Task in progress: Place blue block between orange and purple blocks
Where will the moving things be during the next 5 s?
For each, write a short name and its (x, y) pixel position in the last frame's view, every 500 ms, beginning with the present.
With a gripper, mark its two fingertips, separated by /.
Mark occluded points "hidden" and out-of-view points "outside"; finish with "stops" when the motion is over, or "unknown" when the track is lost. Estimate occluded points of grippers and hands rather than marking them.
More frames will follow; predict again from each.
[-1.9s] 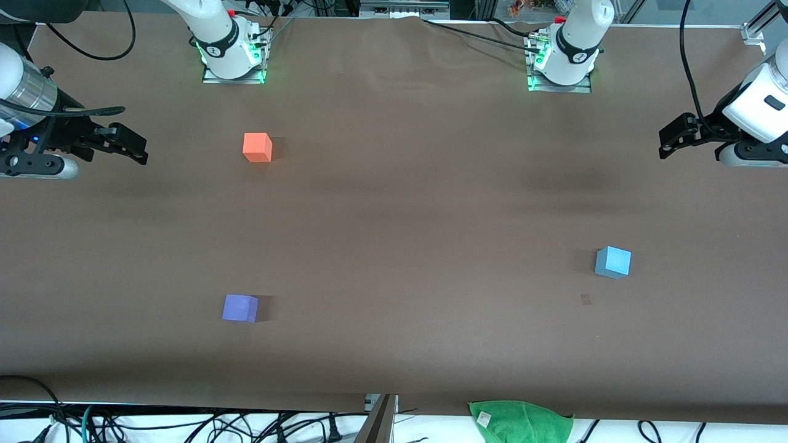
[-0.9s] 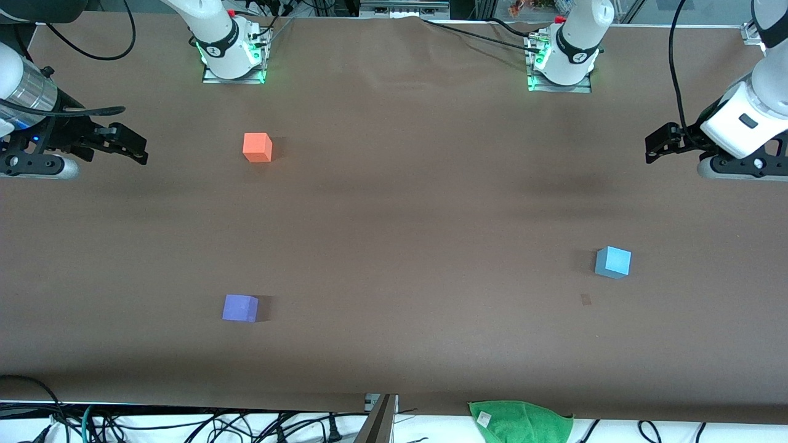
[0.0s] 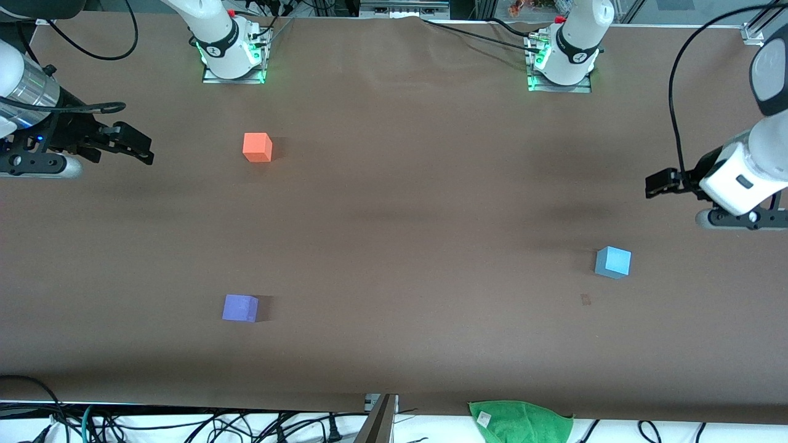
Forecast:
blue block: (613, 262) (613, 262) (613, 262) (613, 262) (611, 262) (608, 265) hidden hidden hidden hidden (406, 220)
robot's left gripper: (649, 195)/(696, 196) (645, 250)/(688, 250) (619, 265)/(656, 270) (601, 261)/(634, 266) (597, 259)/(626, 265) (606, 264)/(626, 270) (559, 254)/(581, 262) (435, 216)/(456, 220) (398, 217)/(417, 218) (389, 219)/(422, 220) (443, 177)/(485, 173)
robot's right gripper: (102, 158)/(150, 160) (106, 156)/(154, 157) (106, 155)/(154, 156) (106, 153)/(154, 155) (106, 153)/(154, 155) (105, 153)/(153, 155) (104, 153)/(152, 155) (103, 153)/(150, 155) (101, 153)/(149, 155) (100, 154)/(148, 157) (132, 173)/(177, 174)

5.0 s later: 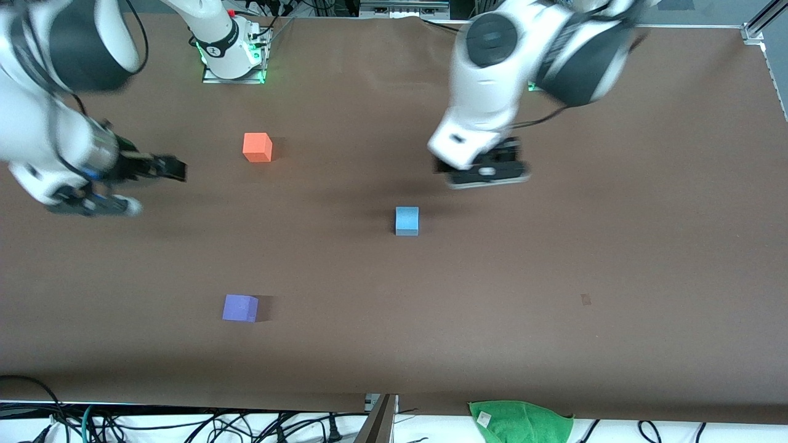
blue block: (406, 220) (406, 220) (406, 220) (406, 220) (405, 222) (392, 235) (316, 244) (283, 232) (249, 220) stops
robot's left gripper: (451, 176)/(494, 171) (623, 184)/(672, 185) (630, 197)/(679, 201) (661, 153)/(711, 153) (661, 156)/(711, 155) (657, 158)/(707, 158) (650, 152)/(701, 153) (644, 148)/(694, 149) stops
robot's right gripper: (137, 175)/(182, 176) (230, 218)/(265, 217) (354, 221)/(388, 221) (380, 212)/(413, 212) (393, 214)/(424, 214) (383, 229)/(402, 230) (299, 234)/(318, 236) (246, 211)/(264, 214) (240, 214)/(258, 215) (230, 218)/(260, 220) (209, 210)/(243, 210)

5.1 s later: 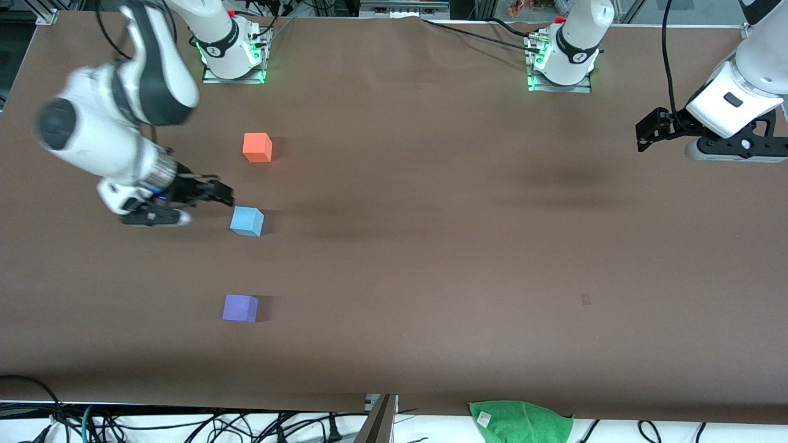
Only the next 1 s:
robot's right gripper: (194, 203)/(229, 202) (111, 166)/(158, 162) (92, 161)/(140, 154)

